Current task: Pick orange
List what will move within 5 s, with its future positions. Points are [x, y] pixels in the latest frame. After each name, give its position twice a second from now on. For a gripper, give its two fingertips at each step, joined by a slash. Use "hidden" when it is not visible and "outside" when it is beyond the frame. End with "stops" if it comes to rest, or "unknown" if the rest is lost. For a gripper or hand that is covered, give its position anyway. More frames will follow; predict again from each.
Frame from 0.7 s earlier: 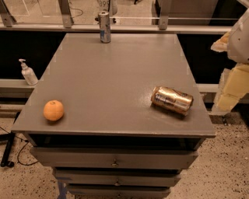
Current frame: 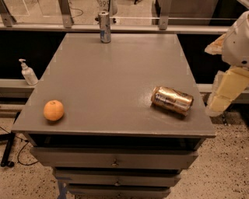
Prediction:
orange: [54, 110] [54, 110] [54, 110] [54, 110] [54, 110] [54, 110] [54, 110] [54, 110] [54, 109] [55, 106] [57, 102]
robot gripper: [209, 113]/[206, 51] [166, 110]/[167, 54] [135, 108]/[139, 54] [115, 108]/[121, 55] [104, 113]/[112, 63] [84, 116]/[95, 70] [69, 118]/[81, 74] [57, 120]/[71, 77] [52, 119]/[63, 86] [50, 115]/[57, 93] [52, 111]/[58, 92]

